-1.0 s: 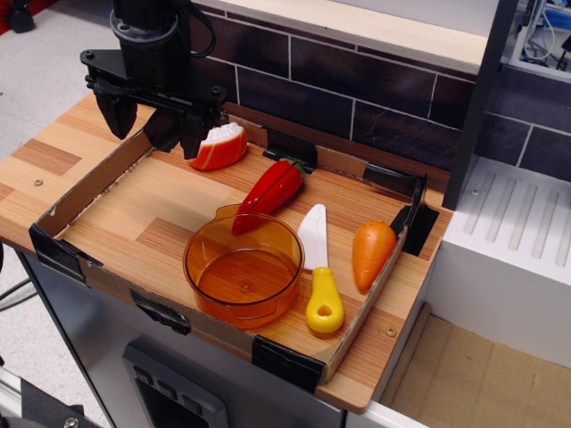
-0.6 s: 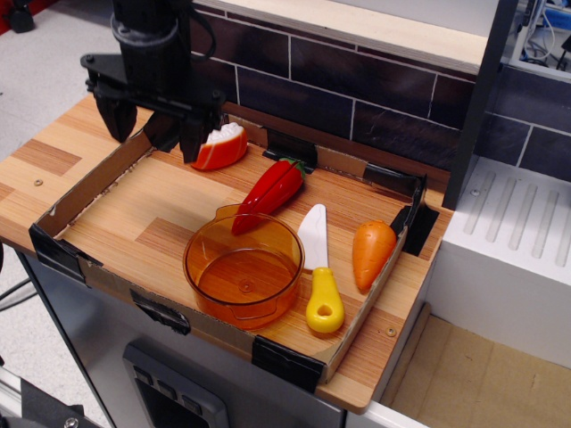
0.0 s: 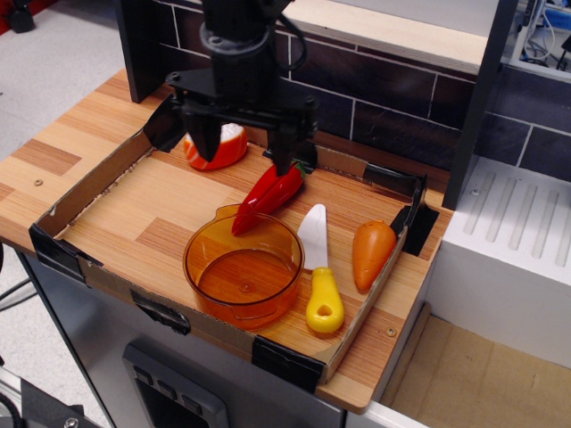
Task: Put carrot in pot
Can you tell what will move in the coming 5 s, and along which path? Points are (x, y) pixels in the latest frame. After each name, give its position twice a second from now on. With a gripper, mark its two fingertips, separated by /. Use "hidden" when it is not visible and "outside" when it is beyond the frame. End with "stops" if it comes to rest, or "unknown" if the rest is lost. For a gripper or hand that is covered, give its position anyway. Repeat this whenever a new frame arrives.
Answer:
orange toy carrot: (372, 252) (372, 252) (372, 251) (363, 251) (349, 256) (352, 256) (356, 257) (357, 248) (352, 207) (281, 240) (259, 243)
toy knife with yellow handle and white blade: (320, 270) (320, 270) (320, 270) (320, 270) (320, 270) (325, 272) (329, 274) stops
black robot gripper: (208, 160)/(282, 175) (275, 191)/(347, 207) (302, 217)/(375, 232) (313, 232)/(386, 245) (319, 240)/(390, 251) (322, 252)/(386, 262) (326, 265)/(383, 272) (327, 258)/(384, 264) (319, 218)/(383, 221) (251, 246)/(311, 257) (230, 249)/(287, 259)

